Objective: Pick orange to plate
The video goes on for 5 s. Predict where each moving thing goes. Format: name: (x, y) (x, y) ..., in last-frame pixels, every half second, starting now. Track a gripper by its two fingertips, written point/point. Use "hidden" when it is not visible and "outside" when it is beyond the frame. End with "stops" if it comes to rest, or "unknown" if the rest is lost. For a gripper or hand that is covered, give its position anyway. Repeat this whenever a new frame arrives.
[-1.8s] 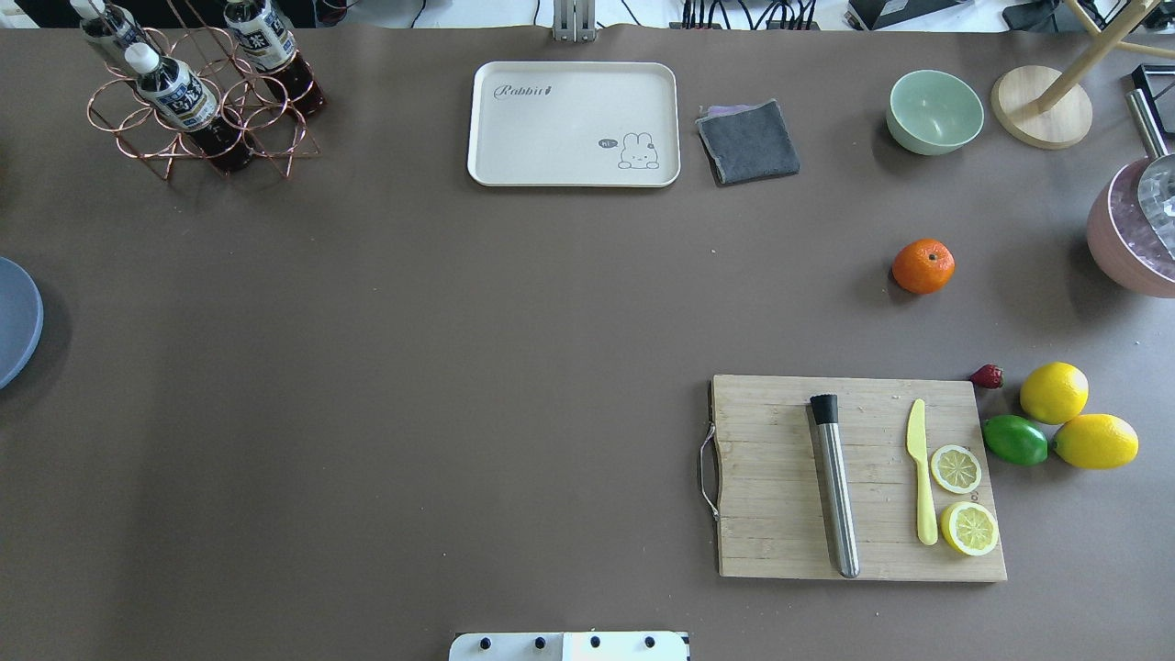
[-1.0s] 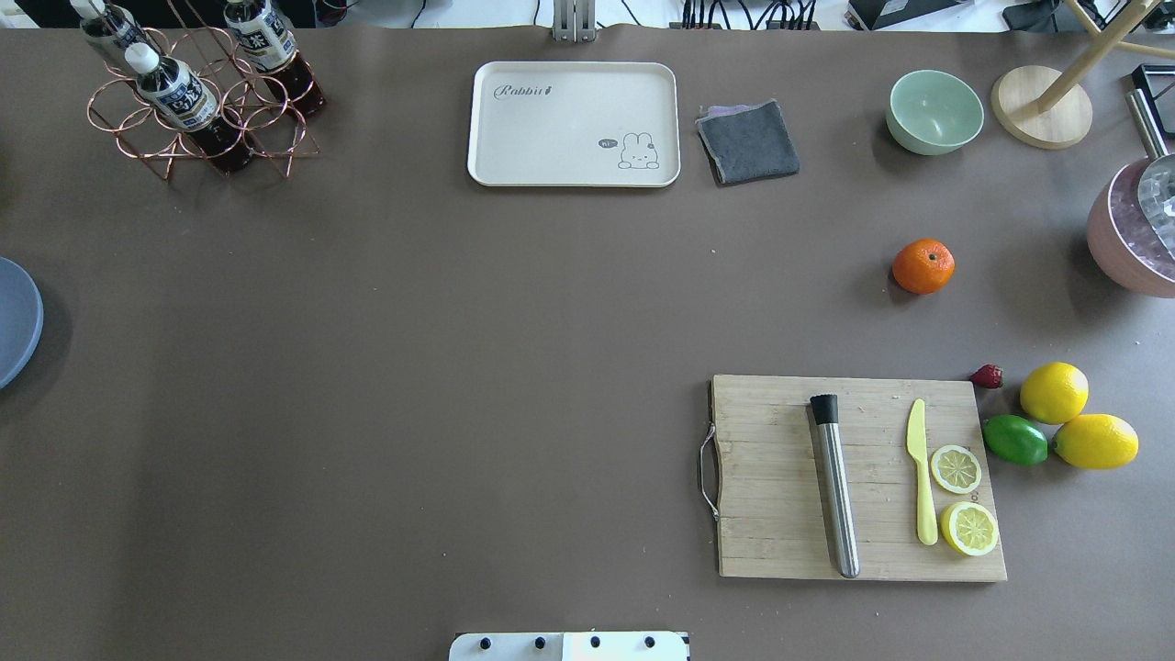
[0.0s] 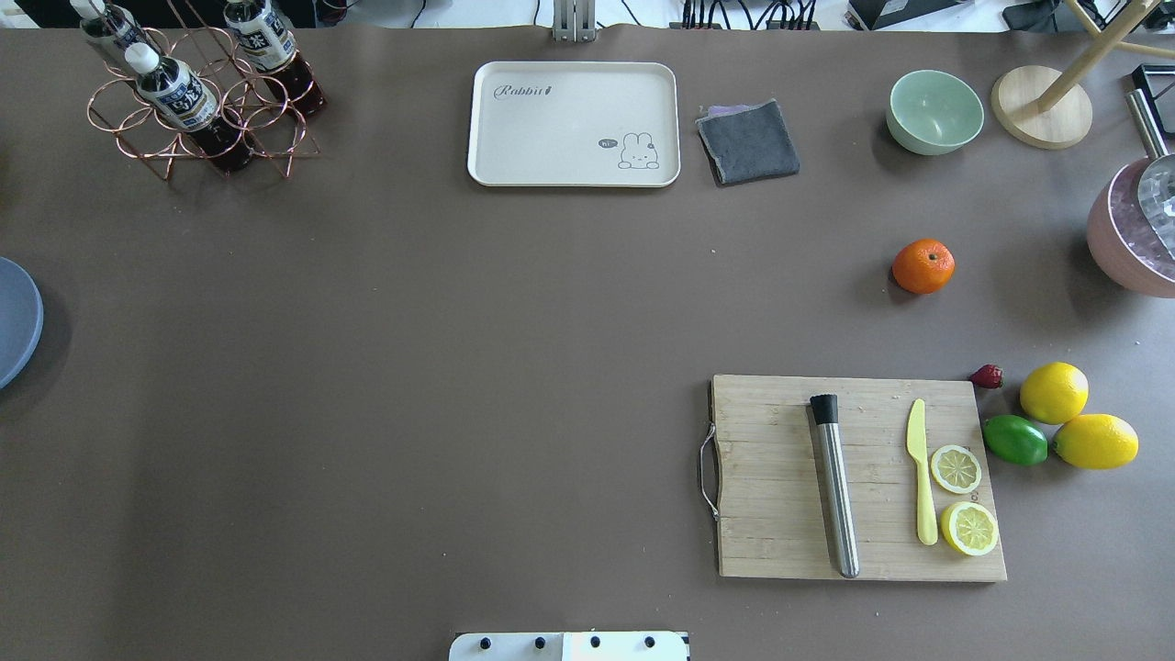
blue plate: (0, 329) (0, 329) (0, 329) (0, 329) (0, 329) (0, 329) (0, 329) (0, 329) (0, 329) (0, 334) (86, 319)

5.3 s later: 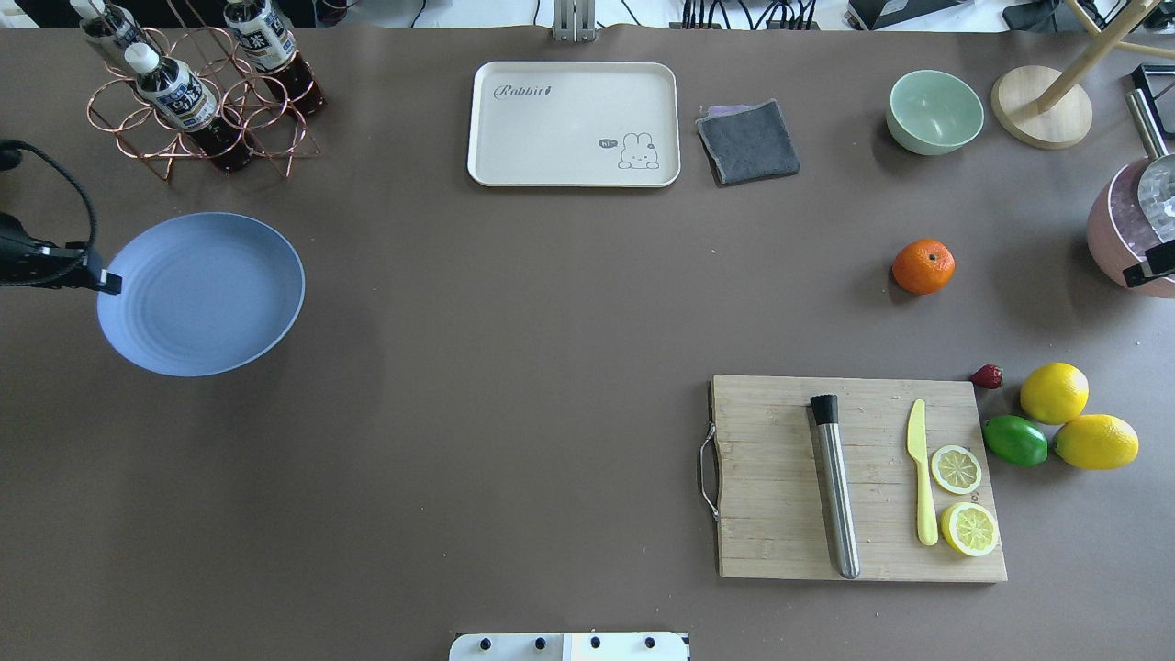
blue plate: (200, 294) (374, 309) (539, 364) (569, 382) stops
orange: (923, 266) (923, 266) (923, 266) (923, 266) (874, 269) (820, 271) (683, 321) (598, 388) (578, 407) stops
robot's left gripper: (120, 286)/(123, 286) (324, 317)/(327, 317) (452, 372)/(455, 371) (483, 389)/(486, 388) (478, 392)/(497, 387) (403, 355)/(449, 342) (245, 311)/(292, 308) (192, 300)/(240, 300) (188, 300)/(236, 299) (190, 298)/(238, 297) (146, 269)/(193, 266)
robot's right gripper: (1121, 278)/outside (967, 258)/(1026, 254) (908, 252)/(967, 245) (886, 258)/(944, 249) (883, 265)/(929, 259) (817, 252)/(865, 255) (650, 305)/(703, 317) (556, 384)/(610, 397) (545, 398)/(599, 410) (541, 381)/(608, 397) (670, 298)/(739, 319)

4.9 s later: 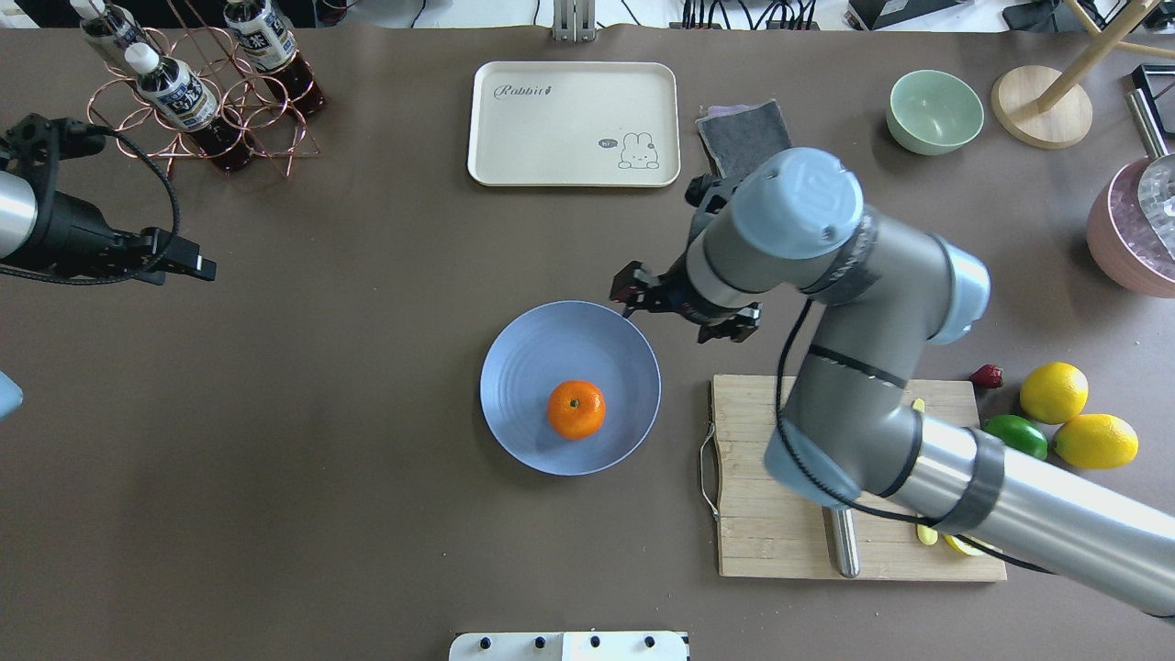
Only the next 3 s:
robot's left gripper: (164, 277)/(211, 274) (15, 245)/(62, 251) outside outside outside outside outside
robot's right gripper: (622, 315)/(690, 337) (916, 266)/(986, 274) outside outside outside outside outside

